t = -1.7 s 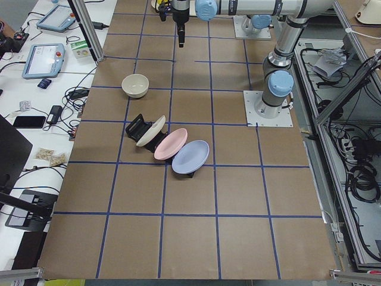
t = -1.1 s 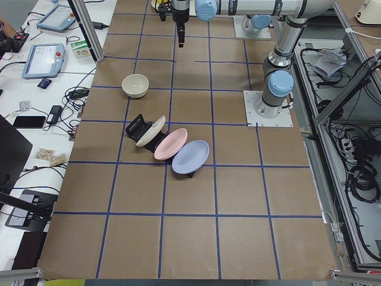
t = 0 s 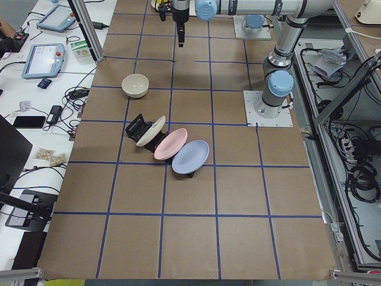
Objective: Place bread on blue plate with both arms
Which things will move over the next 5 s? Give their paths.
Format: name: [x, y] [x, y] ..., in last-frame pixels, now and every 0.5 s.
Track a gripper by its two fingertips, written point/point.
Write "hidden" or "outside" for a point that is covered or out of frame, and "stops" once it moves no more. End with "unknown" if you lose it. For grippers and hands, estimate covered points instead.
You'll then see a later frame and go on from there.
robot's left gripper: [181, 48]/[180, 36] [181, 48]/[180, 36] [177, 56]/[179, 44] [179, 77]/[177, 66] [191, 113]/[181, 101] [198, 152]/[185, 139] [203, 166]/[190, 155] [207, 170]/[194, 159] [205, 170]/[196, 162] [202, 167]/[199, 164] [203, 165]/[201, 164]

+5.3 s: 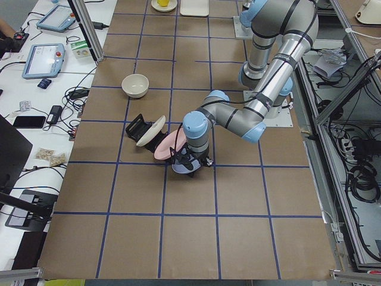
blue plate: [190, 157] [192, 156] [193, 156] [192, 148] [190, 136] [185, 120] [173, 89] [168, 70] [165, 54] [169, 52] [172, 56]
robot's left gripper: [202, 164]/[202, 164] [202, 163]/[202, 163] [206, 163]/[206, 163] [215, 167]/[215, 167] [220, 160]/[220, 160] [202, 130]/[202, 130] [180, 99]/[180, 99] [171, 76]/[171, 76] [167, 66]/[167, 66] [172, 64]/[172, 64] [175, 68]/[175, 68]
robot's right gripper: outside outside outside outside outside outside outside outside [182, 1]/outside [183, 4]/[183, 3] [183, 6]/[183, 5]

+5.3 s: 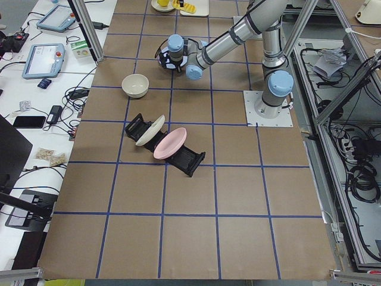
yellow ridged bread: [185, 7] [180, 18] [176, 30] [174, 43] [173, 51] [173, 55] [175, 56] stops
robot's left gripper: [178, 69]/[178, 69] [174, 70]/[173, 65] [164, 64]/[160, 50] [172, 46]/[168, 33] [180, 45]/[176, 33] [184, 49]/[182, 38] [183, 48]/[182, 36] [176, 45]/[174, 33] stops
robot's right gripper: [182, 9]/[182, 9] [178, 18]/[178, 18] [173, 32]/[173, 31] [172, 45]/[172, 44] [170, 53]/[170, 52] [174, 58]/[174, 57] [176, 60]/[177, 57] [173, 58]/[174, 50] [166, 34]/[168, 26] [178, 6]/outside outside

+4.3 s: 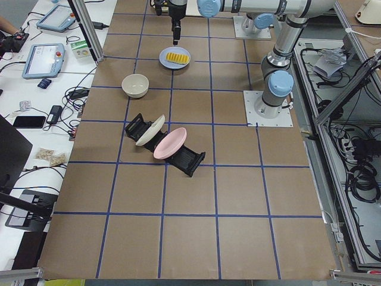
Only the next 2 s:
robot's right gripper: [173, 14]/[175, 6] outside outside stops

